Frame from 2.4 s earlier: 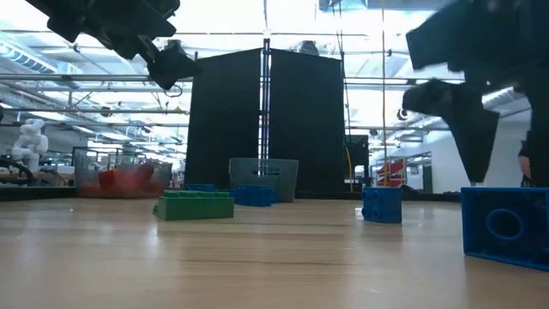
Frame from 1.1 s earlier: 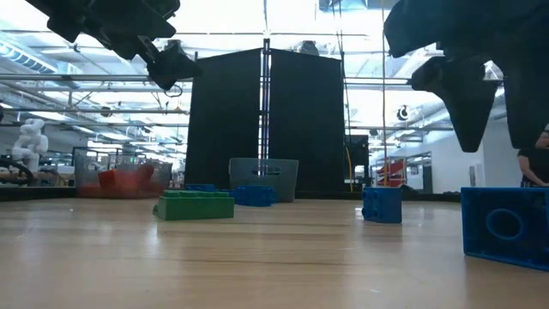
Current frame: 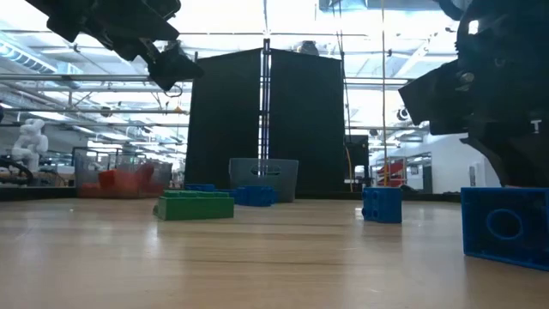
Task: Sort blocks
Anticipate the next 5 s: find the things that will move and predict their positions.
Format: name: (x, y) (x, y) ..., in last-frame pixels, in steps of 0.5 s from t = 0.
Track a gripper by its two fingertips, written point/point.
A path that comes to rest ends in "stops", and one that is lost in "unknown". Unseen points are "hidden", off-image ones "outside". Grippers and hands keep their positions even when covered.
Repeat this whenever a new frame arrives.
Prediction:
red block: (513, 204) (462, 173) (395, 126) (333, 73) (327, 70) hidden hidden hidden hidden hidden (196, 19)
robot's left gripper: (201, 71)/(176, 35) (207, 80)/(193, 53) (207, 81)/(194, 55) (206, 56)/(201, 37) (158, 2)/outside (160, 5)/outside (175, 0)/outside outside outside outside (206, 33)/(207, 30)
robot's right gripper: (545, 257)/(526, 248) (428, 203)/(421, 196) (379, 141)/(377, 137) (320, 71)/(327, 69) (313, 66)/(319, 63) (235, 11)/(238, 15) outside outside outside outside outside/(200, 1)

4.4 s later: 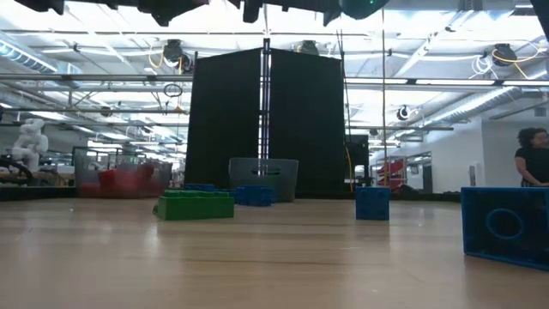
red block: hidden (202, 6) (172, 70) (149, 112) (146, 141) (149, 168) stops
square blue block: (372, 203) (372, 203) (372, 203) (372, 203) (372, 203) (372, 203) (390, 208) (404, 212) (400, 211) (283, 144) hidden
robot's left gripper: outside (208, 11)/(208, 7) (167, 87)/(171, 88) (139, 119)/(144, 120) (134, 134)/(144, 137) (171, 120)/(175, 111) (170, 86)/(168, 73) (155, 61)/(148, 42) (145, 53)/(134, 32) (143, 52)/(131, 31) (134, 46)/(121, 24)
robot's right gripper: outside outside (223, 1)/(234, 15) (287, 9)/(287, 27) (314, 47)/(312, 65) (345, 163)/(338, 163) (376, 200)/(365, 199) (400, 157)/(362, 166) (416, 226)/(380, 217) (300, 186)/(293, 183) (115, 24)/(123, 32)

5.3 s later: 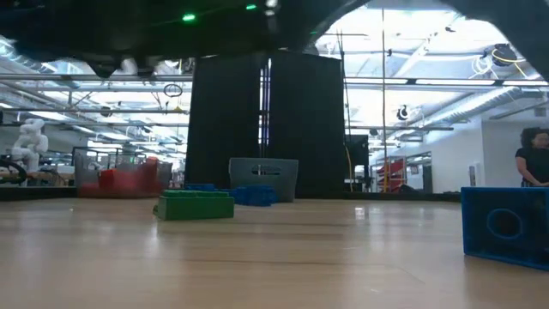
robot's left gripper: (130, 39)/(116, 18) (127, 35)/(113, 13) (131, 41)/(118, 21) (137, 44)/(126, 31) (135, 50)/(127, 36) (139, 8)/outside (144, 6)/outside outside outside outside outside
robot's right gripper: (12, 23)/(28, 33) outside outside outside (130, 8)/(135, 6) (137, 4)/outside outside outside outside outside outside

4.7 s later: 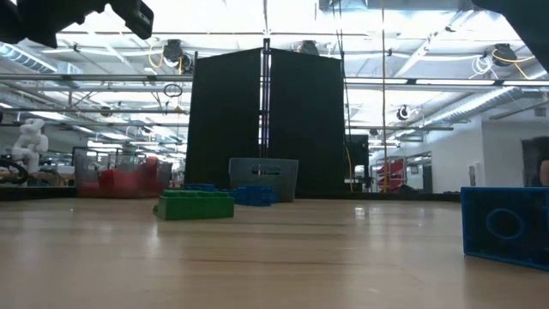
square blue block: hidden hidden (119, 36) (38, 54) hidden hidden hidden hidden hidden hidden hidden
robot's left gripper: outside outside (141, 67)/(134, 48) (37, 73)/(30, 44) outside outside outside outside outside outside outside
robot's right gripper: outside outside outside outside outside outside outside (253, 94)/(253, 89) (238, 172)/(240, 165) (236, 183)/(240, 178) (245, 201)/(249, 194)

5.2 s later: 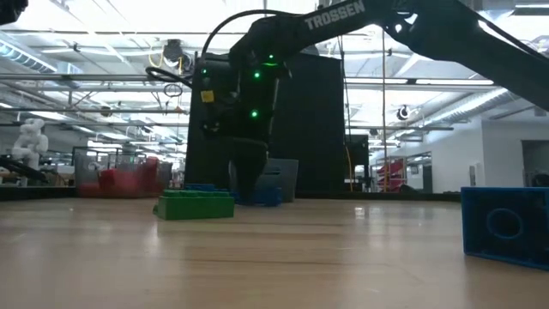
blue block: (248, 196) (246, 195) (242, 178) hidden hidden hidden hidden hidden hidden hidden hidden
robot's left gripper: outside outside outside (109, 5)/outside outside outside outside outside outside stops
robot's right gripper: (241, 200)/(245, 194) (240, 197)/(241, 194) (229, 154)/(230, 151) outside outside outside outside outside outside outside outside

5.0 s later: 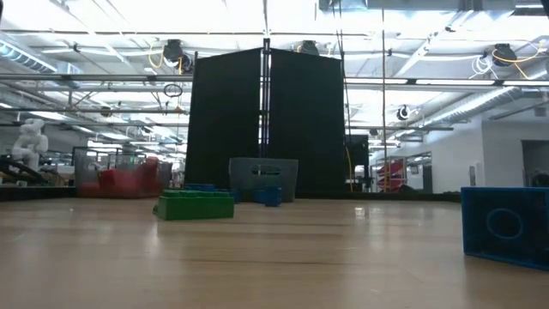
blue block: (228, 197) (228, 197) (228, 197) (228, 197) (228, 197) (228, 197) (227, 197) (225, 197) (213, 161) (186, 71) hidden
grey plastic basket: (263, 179) (263, 179) (263, 179) (263, 179) (263, 179) (263, 179) (270, 180) (279, 180) stops
robot's left gripper: outside outside outside outside outside outside outside outside outside (96, 13)/outside (113, 14)/outside
robot's right gripper: outside outside outside (253, 41)/(248, 41) (226, 100)/(226, 95) (190, 149)/(197, 144) (200, 189)/(206, 184) (213, 205)/(217, 201) (197, 173)/(199, 170) (185, 76)/(186, 71) (165, 19)/(167, 10)

